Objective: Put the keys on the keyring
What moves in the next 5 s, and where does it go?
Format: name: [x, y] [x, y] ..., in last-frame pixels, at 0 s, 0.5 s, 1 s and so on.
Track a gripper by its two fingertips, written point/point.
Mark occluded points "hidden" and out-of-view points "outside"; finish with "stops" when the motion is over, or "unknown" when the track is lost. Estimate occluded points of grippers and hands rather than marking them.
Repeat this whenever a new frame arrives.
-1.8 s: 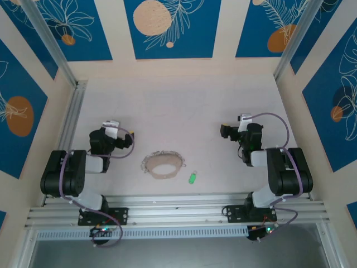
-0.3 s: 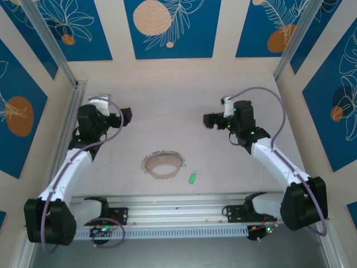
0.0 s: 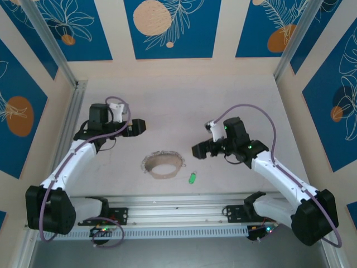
robot's left gripper: [132, 125]/[146, 125] [161, 147]/[170, 152] [181, 162]/[185, 169] [189, 163]/[190, 168] [186, 166]/[186, 169] [185, 169]/[185, 170] [185, 170]/[185, 170] [184, 165]/[185, 170] [187, 153]/[187, 153] [189, 132]/[189, 132] [187, 120]/[188, 121]
robot's right gripper: [192, 150]/[204, 143] [198, 168]/[208, 168] [211, 160]/[220, 165] [211, 161]/[220, 166] [211, 160]/[219, 165] [211, 160]/[219, 165] [211, 159]/[220, 164] [211, 158]/[219, 163] stops

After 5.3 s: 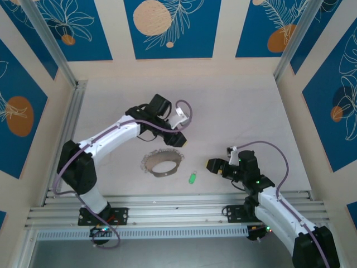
robot's left gripper: [183, 139]/[186, 143] [186, 156]/[188, 160] [186, 161]/[187, 163] [185, 159]/[185, 161] [185, 161]/[185, 161] [182, 161]/[183, 163] [183, 160]/[183, 161] [182, 161]/[182, 161] [180, 158]/[180, 158] [182, 153]/[182, 153] [181, 151]/[185, 154]
robot's right gripper: [206, 163]/[215, 167] [210, 162]/[221, 168] stops

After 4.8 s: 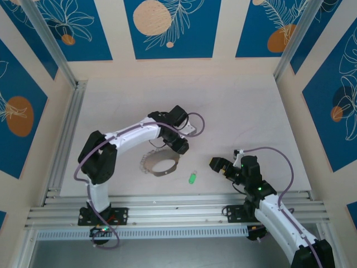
large metal keyring with clips: [161, 162] [161, 162] [161, 162] [161, 162] [161, 162] [161, 162] [161, 162] [158, 164] [171, 161] [179, 157] [169, 159]
robot's left gripper: [182, 149]/[185, 152] [180, 153]/[184, 158] [179, 154]/[182, 158] [183, 155]/[185, 159] [180, 155]/[183, 159] [179, 155]/[181, 158] [179, 157]/[179, 157] [177, 159]/[177, 159] [179, 148]/[179, 148] [179, 144]/[179, 144] [176, 147]/[176, 147]
robot's right gripper: [211, 161]/[222, 167] [211, 160]/[224, 166] [212, 157]/[225, 163] [212, 157]/[226, 163] [212, 157]/[226, 163] [212, 156]/[226, 162] [213, 156]/[227, 161] [212, 154]/[227, 158] [196, 157]/[204, 154] [181, 145]/[184, 142] [176, 146]/[178, 144]

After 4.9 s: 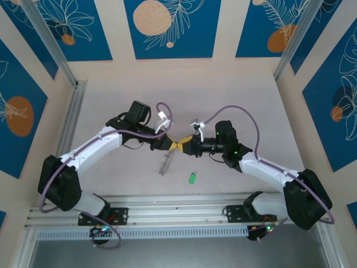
large metal keyring with clips: [168, 159] [175, 159] [176, 157] [175, 155] [176, 156] [176, 157] [176, 159] [173, 154] [176, 151] [178, 149] [177, 146]
robot's left gripper: [177, 146]/[177, 146] [177, 144]/[177, 144] [177, 141]/[177, 141] [177, 142]/[177, 142] [177, 141]/[177, 141] [177, 141]/[177, 141] [177, 142]/[177, 142] [174, 134]/[174, 138] [174, 132]/[174, 135] [176, 130]/[175, 132] [176, 128]/[174, 130]
robot's right gripper: [177, 146]/[178, 144] [179, 147]/[182, 142] [177, 148]/[178, 146] [178, 146]/[178, 144] [179, 145]/[180, 141] [177, 144]/[178, 141] [177, 142]/[177, 142] [179, 142]/[179, 142] [181, 141]/[181, 141] [182, 136]/[182, 136] [182, 133]/[182, 133]

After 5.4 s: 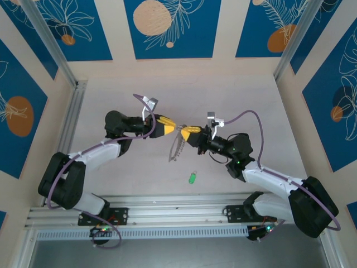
large metal keyring with clips: [178, 143] [176, 147] [180, 149] [175, 142] [176, 144] [171, 150] [163, 156] [163, 158] stops
robot's left gripper: [175, 126]/[173, 128] [175, 126]/[174, 129] [177, 129]/[176, 131] [177, 130]/[177, 131] [177, 130]/[177, 130] [168, 129]/[168, 129] [159, 145]/[159, 145] [158, 147]/[158, 147] stops
robot's right gripper: [182, 131]/[182, 131] [181, 131]/[181, 131] [180, 130]/[180, 130] [180, 129]/[180, 129] [181, 129]/[181, 129] [187, 140]/[197, 133] [196, 172]/[211, 172] [190, 176]/[203, 176] [187, 174]/[196, 174] [193, 173]/[200, 174] [193, 173]/[197, 173]

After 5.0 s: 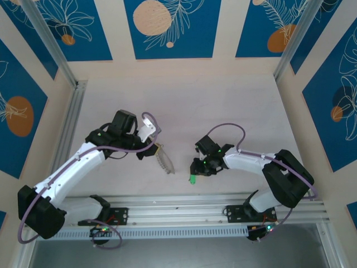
large metal keyring with clips: [165, 160] [168, 158] [168, 159] [167, 159] [168, 161] [168, 162] [166, 162] [167, 163] [171, 165] [170, 162] [169, 152]
key with green tag: [192, 178] [192, 178] [191, 173] [189, 168] [179, 162] [169, 155] [167, 154] [168, 153] [168, 154] [169, 153] [172, 145]
robot's left gripper: [159, 149]/[159, 149] [160, 149]/[160, 149] [160, 149]/[160, 149] [160, 150]/[160, 150] [161, 152]/[161, 152] [163, 153]/[163, 153] [164, 154]/[164, 154] [163, 154]/[163, 154] [163, 154]/[163, 154] [162, 151]/[162, 151] [168, 143]/[168, 143]
robot's right gripper: [193, 173]/[197, 173] [193, 173]/[197, 173] [193, 172]/[194, 172] [192, 170]/[192, 170] [178, 157]/[178, 157] [169, 155]/[170, 155] [168, 150]/[168, 150] [170, 149]/[170, 149] [168, 152]/[168, 151] [174, 153]/[181, 148] [174, 151]/[179, 146]

